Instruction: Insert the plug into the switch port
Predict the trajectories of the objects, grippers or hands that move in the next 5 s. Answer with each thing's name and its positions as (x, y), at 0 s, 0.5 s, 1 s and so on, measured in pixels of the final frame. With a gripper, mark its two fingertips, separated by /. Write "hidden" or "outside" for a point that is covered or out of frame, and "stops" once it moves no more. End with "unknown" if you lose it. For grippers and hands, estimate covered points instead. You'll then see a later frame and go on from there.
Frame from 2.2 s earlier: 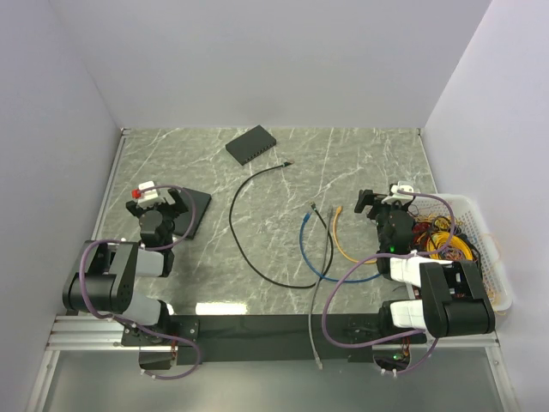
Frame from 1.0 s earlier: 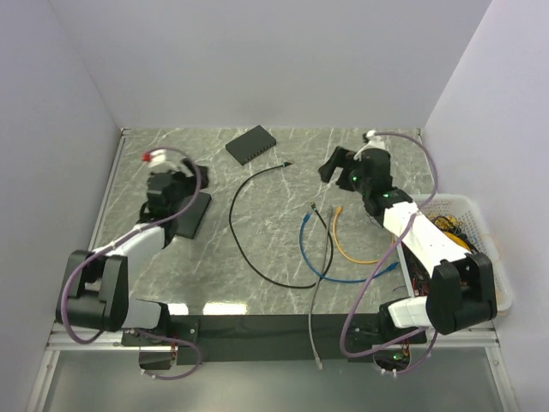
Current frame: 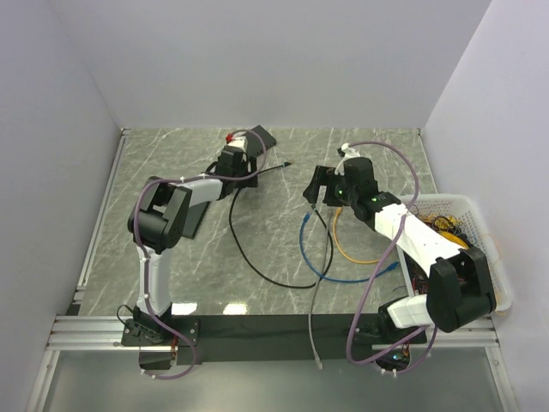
black cable with plug: (257, 271) (257, 271) (291, 292) (314, 311) (321, 318) (321, 318) (321, 318) (321, 319) (321, 321) (318, 322) (316, 322)
blue cable: (331, 279) (331, 279) (331, 281) (331, 286) stops
robot's left gripper: (235, 179)/(255, 178) (241, 182)/(250, 182) (258, 194)/(258, 194) (266, 229)/(266, 229) (270, 228)/(270, 228) (275, 210)/(281, 209) (277, 207)/(285, 208) (282, 212)/(290, 214) (287, 211)/(287, 211) (278, 207)/(278, 207) (278, 202)/(278, 202)
robot's right gripper: (305, 193)/(328, 196) (305, 195)/(327, 197) (304, 202)/(326, 205) (290, 201)/(308, 208) (287, 190)/(304, 197) (295, 195)/(315, 204) (309, 190)/(332, 197) (310, 191)/(333, 198) (310, 192)/(333, 198) (302, 182)/(320, 191) (276, 190)/(286, 195)

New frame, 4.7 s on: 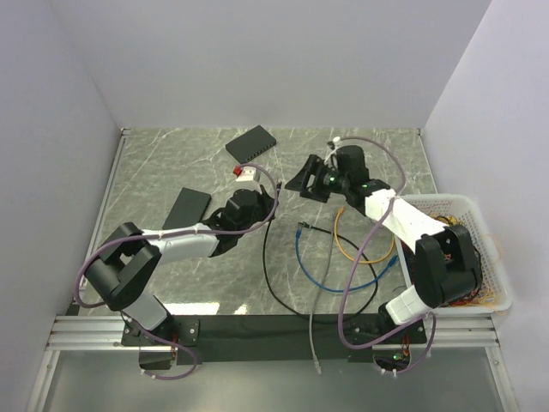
black network switch: (187, 213) (187, 213) (187, 213) (187, 213) (187, 213) (187, 213) (187, 213) (188, 213) (191, 217) (196, 224) (196, 224)
black cable with plug: (316, 322) (316, 322) (316, 322) (316, 321) (317, 320) (317, 318) (309, 322) (306, 327) (301, 334) (294, 342) (290, 342)
robot's left gripper: (276, 201)/(276, 201) (279, 202)/(279, 202) (282, 203)/(282, 203) (283, 204)/(283, 204) (276, 207)/(291, 205) (214, 193)/(235, 185) (153, 200)/(170, 184) (172, 197)/(188, 185) (187, 189)/(205, 179) (198, 198)/(215, 189) (178, 191)/(194, 179)
robot's right gripper: (286, 186)/(299, 194) (277, 189)/(285, 194) (280, 190)/(286, 193) (282, 192)/(284, 192) (284, 193)/(286, 193) (297, 187)/(299, 187) (269, 199)/(271, 199) (272, 211)/(274, 211) (273, 217)/(275, 216) (257, 235)/(259, 235) (239, 244)/(240, 243)

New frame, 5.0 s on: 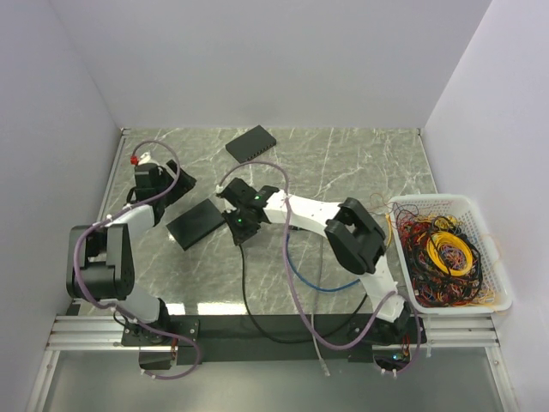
black cable with plug: (290, 342) (288, 332) (287, 328) (284, 326) (285, 326) (284, 326) (285, 325) stops
robot's left gripper: (178, 192)/(194, 180) (180, 201)/(192, 188) (185, 202)/(197, 189) (194, 202)/(205, 192) (198, 200)/(211, 191) (200, 199)/(210, 193) (205, 195)/(213, 191) (207, 194)/(215, 190) stops
robot's right gripper: (238, 244)/(239, 243) (228, 237)/(230, 236) (227, 235)/(229, 234) (223, 234)/(225, 233) (224, 234)/(226, 234) (224, 234)/(226, 233) (228, 231)/(230, 230) (228, 230)/(230, 229) (226, 231)/(228, 230) stops

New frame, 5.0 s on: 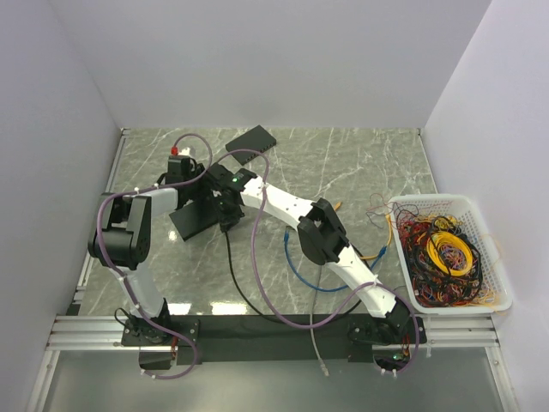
black network switch: (198, 216) (198, 215) (199, 213) (199, 211) (200, 209) (202, 209) (205, 213) (207, 216) (207, 216) (225, 224) (229, 230)
black cable with plug: (282, 322) (282, 320) (282, 319) (282, 318) (282, 317) (282, 315) (292, 314) (301, 321) (302, 335) (304, 337) (302, 351)
robot's left gripper: (209, 191)/(216, 188) (209, 190)/(216, 188) (212, 188)/(216, 186) (217, 185)/(217, 185) (217, 184)/(217, 184) (217, 183)/(217, 183) (217, 186)/(217, 185) (174, 203)/(191, 191) (183, 205)/(197, 195) (215, 210)/(230, 201) (218, 215)/(231, 207)
robot's right gripper: (224, 230)/(226, 229) (225, 226)/(226, 226) (224, 225)/(226, 224) (224, 224)/(226, 224) (224, 222)/(226, 222) (220, 220)/(222, 220) (250, 206)/(251, 206) (264, 215)/(266, 215) (263, 230)/(265, 230) (269, 232)/(271, 231) (257, 252)/(259, 251)

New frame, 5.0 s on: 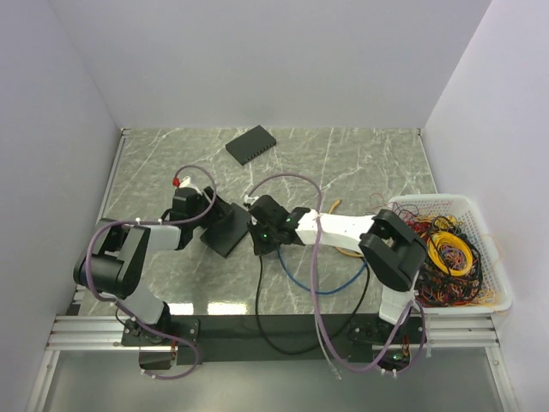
black network switch: (229, 230) (232, 229) (234, 229) (236, 226) (239, 221) (241, 216) (241, 214) (241, 210) (238, 206) (237, 202) (237, 201)
black cable with plug: (302, 352) (302, 349) (302, 347) (302, 344) (303, 341) (304, 337) (302, 337) (297, 331) (290, 323) (287, 319) (287, 316)
robot's left gripper: (219, 214)/(232, 207) (229, 213)/(240, 207) (232, 212)/(242, 209) (236, 207)/(245, 206) (240, 203)/(248, 202) (243, 199)/(249, 198) (251, 195)/(255, 195) (252, 190)/(256, 190) (247, 186)/(250, 186) (249, 191)/(251, 190) (250, 192)/(256, 190)
robot's right gripper: (257, 252)/(259, 252) (252, 251)/(253, 250) (252, 250)/(254, 249) (257, 243)/(258, 242) (257, 240)/(259, 239) (258, 236)/(260, 235) (254, 234)/(256, 233) (250, 230)/(252, 229) (242, 224)/(244, 224) (240, 222)/(242, 221) (235, 215)/(252, 213)

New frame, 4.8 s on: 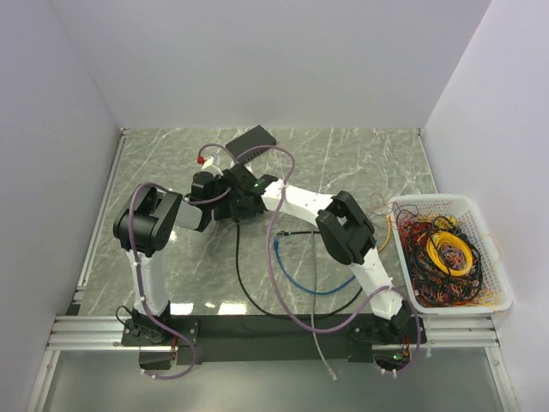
black network switch: (237, 201) (237, 201) (237, 201) (237, 202) (240, 206) (242, 209) stops
black cable with plug: (287, 317) (288, 316) (288, 316) (289, 318) (295, 325) (298, 328) (301, 328) (317, 321) stops
robot's left gripper: (248, 191)/(252, 189) (253, 194)/(262, 190) (220, 188)/(230, 182) (213, 187)/(222, 181) (214, 200)/(223, 193) (215, 202)/(224, 195) (216, 203)/(224, 196) (218, 207)/(227, 201) (218, 200)/(227, 194) (228, 201)/(233, 198) (234, 200)/(239, 198)
robot's right gripper: (236, 218)/(243, 217) (243, 215)/(261, 213) (264, 220)/(283, 218) (249, 221)/(267, 219) (257, 201)/(274, 203) (264, 212)/(281, 215) (251, 211)/(267, 215) (252, 206)/(268, 210) (258, 225)/(275, 223) (259, 226)/(266, 225) (261, 227)/(263, 226)

